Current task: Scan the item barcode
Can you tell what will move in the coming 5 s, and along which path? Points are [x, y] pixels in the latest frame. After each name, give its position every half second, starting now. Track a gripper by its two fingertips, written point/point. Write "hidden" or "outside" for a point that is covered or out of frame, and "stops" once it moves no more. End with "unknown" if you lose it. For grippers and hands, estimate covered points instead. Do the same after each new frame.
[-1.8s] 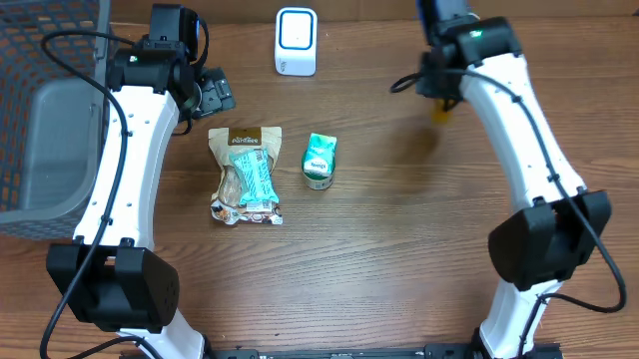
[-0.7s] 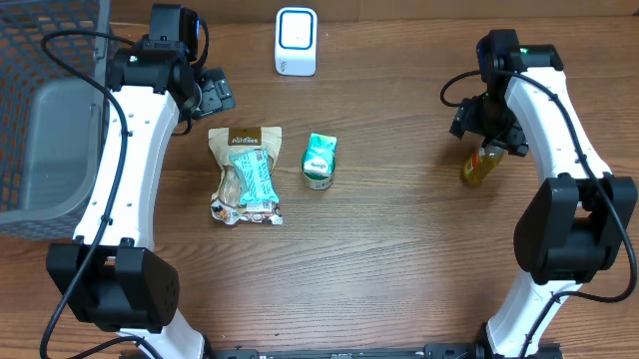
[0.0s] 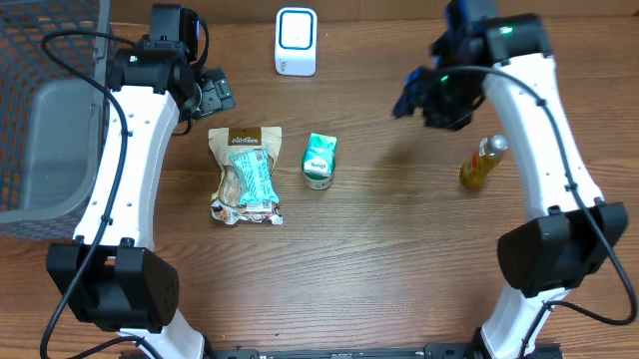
teal tissue pack: [319, 155] [319, 155] [319, 155] [319, 155] [319, 155] [319, 154] [319, 153] [338, 155] [361, 161] [380, 165] [393, 172]
robot's right gripper: [395, 116]/[422, 124] [340, 152]/[368, 155] [330, 152]/[352, 155] [326, 155]/[345, 159] [320, 157]/[339, 160] [323, 157]/[335, 160] [328, 155]/[328, 155] [346, 157]/[346, 157] [371, 161]/[371, 161] [385, 164]/[385, 164] [404, 172]/[404, 172]

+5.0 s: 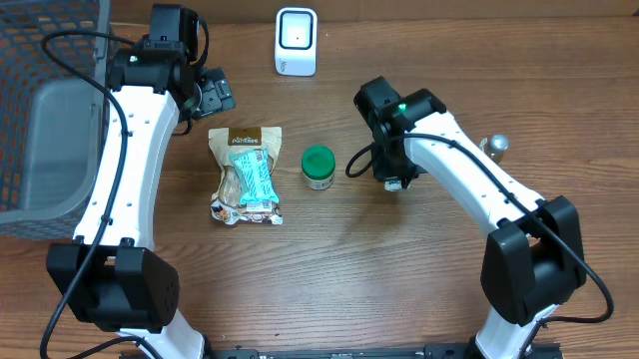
teal tissue pack: [393, 172] [414, 179] [421, 182] stops
robot's right gripper: [404, 172]/[404, 172] [430, 180]/[430, 180] [434, 186]/[434, 186] [431, 182]/[431, 182] [420, 181]/[426, 181] [417, 173]/[427, 172] [415, 177]/[442, 181] [413, 177]/[436, 181] [411, 175]/[439, 180] [412, 177]/[438, 182] [421, 183]/[429, 184]

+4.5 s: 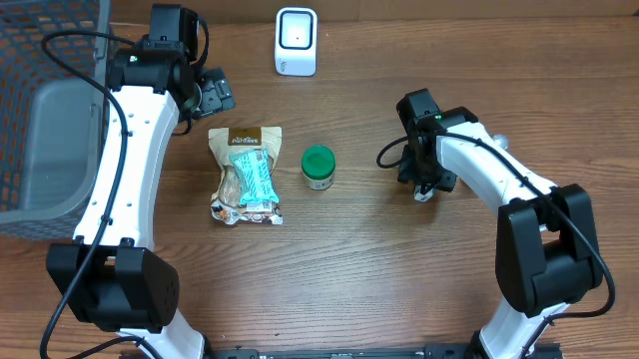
teal tissue pack: [423, 182] [421, 182] [421, 182] [410, 182] [404, 182] stops
robot's left gripper: [169, 119]/[218, 100] [169, 119]/[218, 100] [169, 119]/[218, 100] [169, 119]/[218, 100] [169, 119]/[218, 100] [169, 119]/[218, 100] [169, 119]/[218, 100] [169, 119]/[218, 100] [172, 113]/[221, 94] [206, 146]/[253, 126] [246, 149]/[295, 138]
robot's right gripper: [412, 177]/[438, 182] [420, 183]/[429, 184] [415, 181]/[435, 185] [404, 183]/[416, 184] [390, 182]/[417, 181] [380, 134]/[426, 134] stops

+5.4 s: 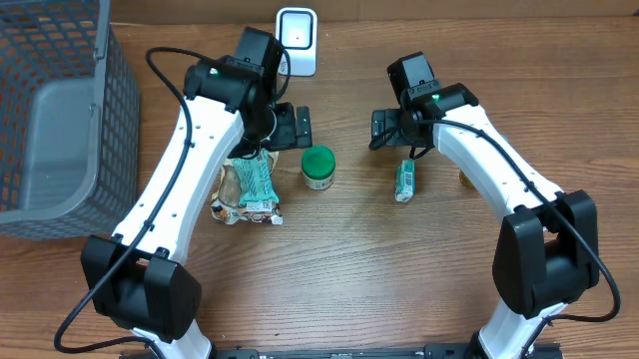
robot's left gripper: [255, 150]/[305, 141] [254, 153]/[304, 144] [254, 153]/[304, 144] [254, 154]/[304, 145] [256, 149]/[306, 140] [260, 136]/[312, 128] [293, 135]/[347, 137] [292, 153]/[341, 158] [294, 158]/[340, 163] [297, 159]/[343, 162] [297, 163]/[343, 165]
robot's right gripper: [382, 133]/[428, 133] [381, 131]/[427, 131] [394, 93]/[446, 96] [554, 95]/[621, 122] [572, 99]/[637, 131] stops

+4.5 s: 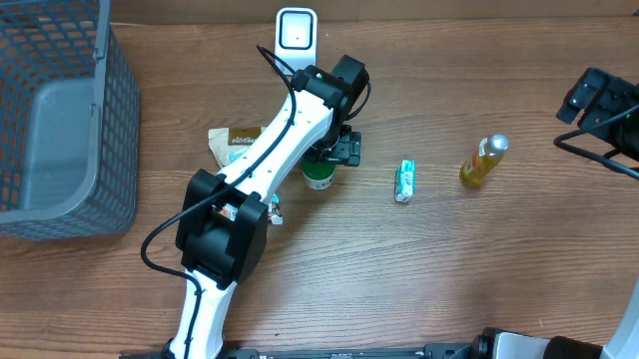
white jar with green lid: [318, 168] [318, 168] [318, 168] [318, 168] [318, 168] [316, 179] [328, 172] [340, 165] [332, 157] [327, 152] [327, 152]
robot's left gripper: [297, 159]/[343, 162] [297, 163]/[343, 165] [299, 170]/[339, 170] [299, 172]/[335, 170] [304, 175]/[334, 174] [301, 184]/[329, 183] [313, 174]/[341, 164] [335, 175]/[361, 160] [334, 174]/[359, 156] [312, 161]/[335, 139] [311, 159]/[333, 138]

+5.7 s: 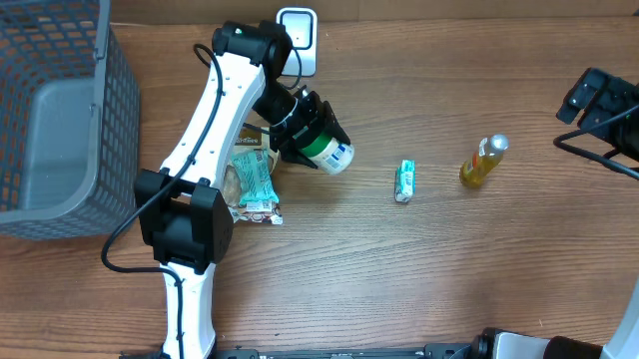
white jar with green lid: [327, 152] [312, 99] [307, 22] hidden hidden hidden hidden hidden hidden hidden hidden
robot's left gripper: [321, 164]/[345, 144] [306, 120]/[331, 107] [290, 32]/[318, 22] [291, 2]/outside outside/[322, 0] outside [280, 5]/[306, 6] [278, 2]/[305, 3] [316, 47]/[345, 54] [375, 112]/[405, 117] [413, 120]/[441, 126]

